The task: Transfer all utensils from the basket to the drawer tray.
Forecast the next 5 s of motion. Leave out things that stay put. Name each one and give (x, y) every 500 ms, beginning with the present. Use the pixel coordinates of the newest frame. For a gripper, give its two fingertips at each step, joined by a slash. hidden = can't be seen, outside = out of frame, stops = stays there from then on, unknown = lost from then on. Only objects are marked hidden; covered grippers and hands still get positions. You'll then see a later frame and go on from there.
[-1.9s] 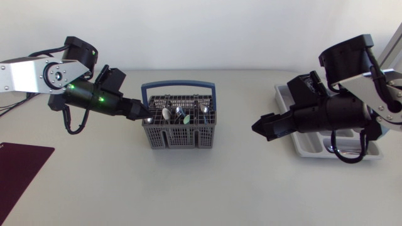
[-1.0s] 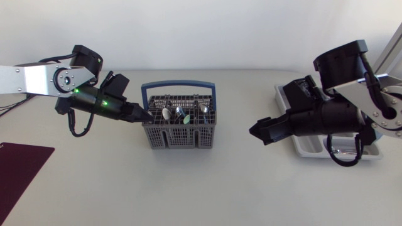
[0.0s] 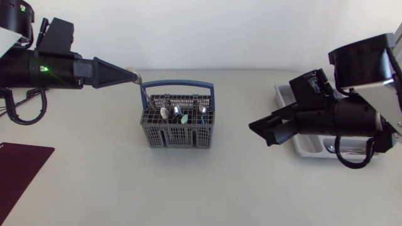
metal spoon: (142, 87) (180, 113) (204, 143) (211, 157) (213, 160) (215, 163) (258, 154) (301, 146) (345, 137) (344, 140) (343, 143)
robot's left gripper: (137, 77)/(137, 77) (174, 100)/(174, 101) (205, 150)/(205, 150) (214, 167)/(214, 168) (215, 167)/(215, 168) (211, 136)/(212, 147) (177, 74)/(187, 79) (171, 91)/(184, 99) (171, 97)/(184, 107) (169, 98)/(181, 108) (168, 103)/(181, 113)
robot's right gripper: (248, 128)/(272, 117) (235, 150)/(256, 127) (217, 180)/(231, 143) (214, 180)/(219, 159) (213, 176)/(214, 172) (212, 176)/(212, 175) (249, 148)/(249, 148) (315, 136)/(315, 136) (344, 143)/(344, 143) (353, 143)/(353, 143) (352, 141)/(352, 141)

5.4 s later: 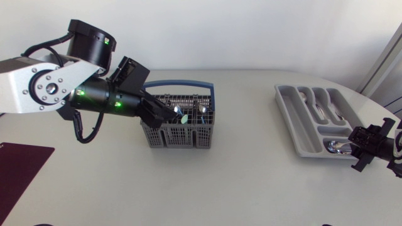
white plastic spoon: hidden hidden (167, 122) (167, 122) (167, 122) (166, 119) (158, 105) (162, 100) (184, 106) (212, 132) (227, 151)
robot's left gripper: (165, 105)/(177, 115) (160, 103)/(172, 113) (154, 110)/(167, 116) (156, 111)/(165, 114) (160, 108)/(168, 111) (167, 111)/(168, 111) (163, 99)/(164, 99) (143, 69)/(143, 69) (175, 88)/(176, 89) (213, 128)/(213, 128) (228, 147)/(228, 147)
robot's right gripper: (350, 147)/(357, 137) (361, 138)/(377, 121) (311, 135)/(328, 116) (276, 141)/(292, 120) (266, 143)/(281, 123) (262, 144)/(277, 123) (260, 145)/(275, 123) (261, 140)/(277, 117) (256, 146)/(275, 116) (238, 164)/(251, 131) (224, 171)/(229, 149)

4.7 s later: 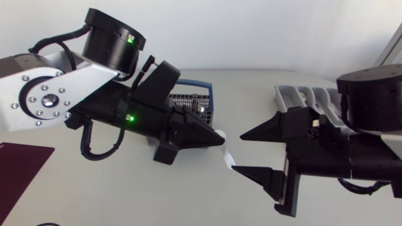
white plastic spoon: (225, 148) (228, 153) (228, 157) (245, 151) (306, 134) (346, 133) (357, 132) (350, 140) (348, 150) stops
robot's left gripper: (224, 142)/(225, 143) (228, 148)/(229, 148) (228, 150)/(229, 151) (208, 115)/(216, 130) (183, 99)/(193, 113) (179, 104)/(190, 118) (177, 108)/(188, 123) (176, 112)/(186, 128) (180, 114)/(190, 132) (190, 111)/(201, 129) (192, 110)/(202, 125)
robot's right gripper: (231, 171)/(240, 139) (224, 167)/(227, 155) (222, 162)/(222, 160) (234, 158)/(234, 157) (303, 136)/(303, 135) (346, 135)/(346, 135) (354, 135)/(354, 135) (349, 148)/(355, 142) (355, 147)/(374, 130) (324, 142)/(344, 122) (301, 141)/(319, 120)

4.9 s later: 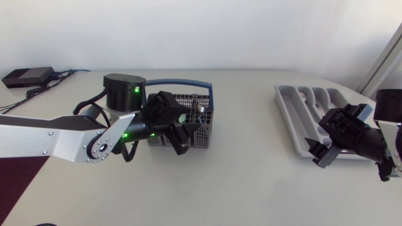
blue straw: (200, 121) (200, 121) (200, 121) (200, 121) hidden hidden hidden (204, 105) (212, 111) (220, 117) (224, 121)
robot's left gripper: (192, 109)/(203, 125) (193, 112)/(201, 124) (194, 114)/(202, 126) (198, 114)/(204, 123) (203, 118)/(206, 122) (205, 117)/(206, 117) (206, 99)/(206, 99) (199, 72)/(199, 72) (206, 78)/(206, 78) (220, 99)/(220, 99) (223, 97)/(223, 98)
robot's right gripper: (304, 141)/(323, 120) (279, 144)/(296, 121) (248, 138)/(264, 116) (234, 141)/(249, 119) (233, 140)/(248, 119) (233, 141)/(248, 120) (236, 144)/(251, 121) (240, 143)/(256, 119) (233, 134)/(248, 109) (224, 136)/(234, 118) (222, 135)/(226, 128)

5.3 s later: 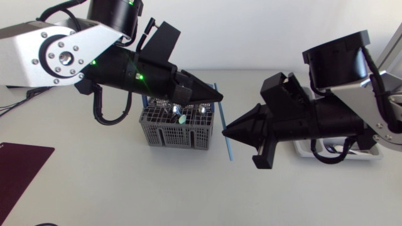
blue straw: (223, 122) (228, 124) (268, 120) (297, 116) (303, 118) (298, 123) (295, 125) stops
robot's left gripper: (223, 98)/(224, 98) (223, 90)/(228, 94) (175, 47)/(190, 51) (158, 69)/(174, 81) (156, 90)/(171, 109) (165, 105)/(179, 128) (175, 112)/(189, 134) (181, 119)/(190, 135) (180, 113)/(189, 126) (183, 113)/(188, 120) (185, 114)/(186, 116)
robot's right gripper: (222, 135)/(223, 132) (221, 136)/(222, 135) (269, 127)/(269, 126) (307, 113)/(307, 113) (302, 125)/(303, 125) (297, 125)/(309, 125) (294, 123)/(311, 122) (291, 124)/(308, 122) stops

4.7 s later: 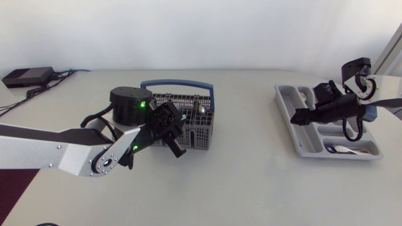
green plastic spoon: (182, 124) (183, 124) (182, 121) (182, 113) (181, 109) (189, 109) (209, 111) (219, 116) stops
robot's left gripper: (184, 114)/(187, 119) (185, 114)/(186, 115) (184, 110)/(184, 111) (184, 96)/(184, 96) (178, 77)/(178, 78) (189, 83)/(189, 83) (204, 87)/(204, 87) (211, 88)/(211, 88) (214, 90)/(214, 90) (213, 90)/(214, 90) (198, 67)/(215, 72)
robot's right gripper: (289, 123)/(307, 122) (289, 125)/(306, 124) (288, 125)/(306, 123) (285, 124)/(302, 122) (275, 116)/(293, 111) (246, 118)/(265, 103) (229, 126)/(246, 108) (215, 121)/(230, 105) (216, 117)/(223, 110) (218, 115)/(220, 113) (220, 120)/(221, 119)

